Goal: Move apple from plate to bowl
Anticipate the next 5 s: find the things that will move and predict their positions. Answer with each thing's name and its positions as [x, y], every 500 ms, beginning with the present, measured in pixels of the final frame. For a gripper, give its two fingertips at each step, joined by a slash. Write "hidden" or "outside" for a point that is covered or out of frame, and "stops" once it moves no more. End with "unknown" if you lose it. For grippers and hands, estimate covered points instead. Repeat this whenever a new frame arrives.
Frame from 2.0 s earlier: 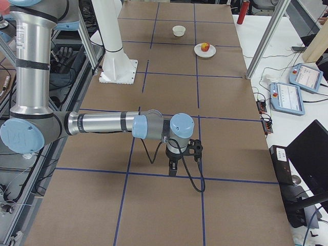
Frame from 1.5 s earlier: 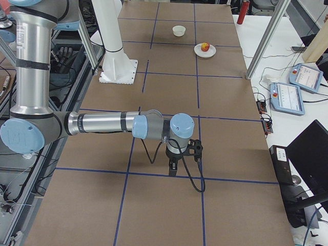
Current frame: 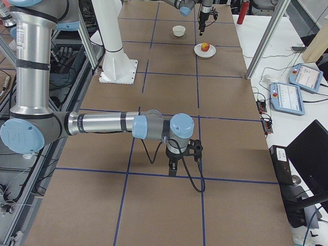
red-yellow apple: [205, 47] [205, 47] [205, 47] [205, 47] [207, 44] [201, 36] [191, 25] [185, 24] [180, 27] [180, 30] [180, 30]
robot's left gripper: [198, 32]/[199, 38] [203, 42]/[204, 48] [203, 45]/[204, 51] [202, 48]/[203, 53] [203, 49]/[204, 53] [202, 38]/[202, 42] [189, 27]/[189, 31] [180, 26]/[180, 29] [178, 30]/[178, 33] stops

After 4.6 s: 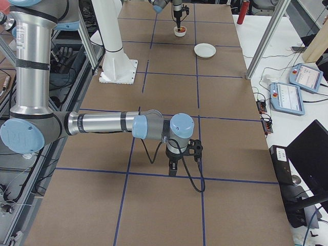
robot's left gripper: [178, 29]/[178, 33] [177, 26]/[177, 31] [186, 16]/[184, 21] [190, 3]/[187, 8] outside/[183, 1] outside/[179, 2] stops

